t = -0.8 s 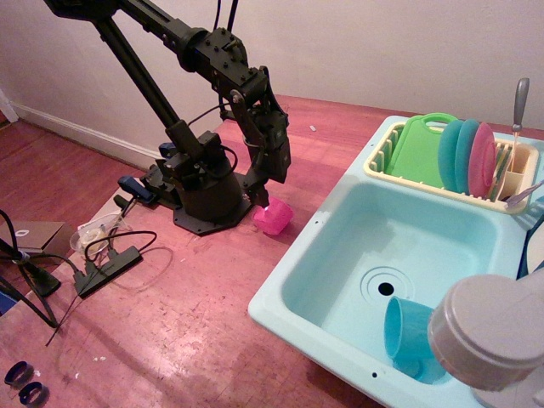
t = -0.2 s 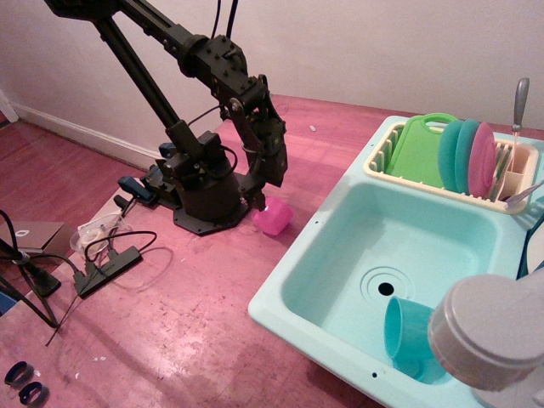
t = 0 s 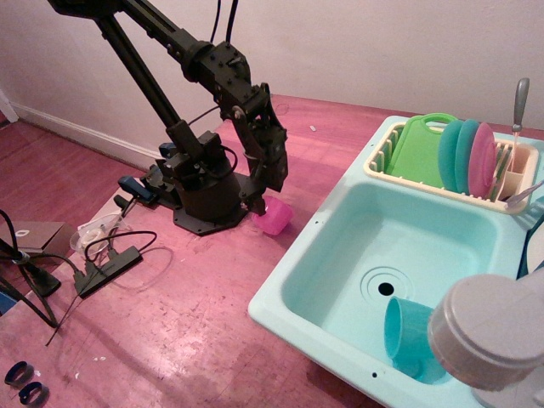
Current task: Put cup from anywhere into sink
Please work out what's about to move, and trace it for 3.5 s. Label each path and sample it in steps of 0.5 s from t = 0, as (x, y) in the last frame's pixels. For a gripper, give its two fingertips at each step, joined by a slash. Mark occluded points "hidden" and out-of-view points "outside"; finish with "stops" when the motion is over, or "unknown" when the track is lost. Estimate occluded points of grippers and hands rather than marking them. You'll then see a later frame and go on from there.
pink plastic cup: (273, 216) (278, 215) (291, 203) (318, 174) (345, 145) (365, 134) (360, 195) (355, 255)
black robot gripper: (262, 214)/(246, 208) (268, 223)/(250, 221) (282, 214)/(260, 215) (306, 179)/(280, 181) (330, 145)/(300, 148) (349, 126)/(316, 129) (350, 170)/(316, 171) (350, 215)/(316, 213)

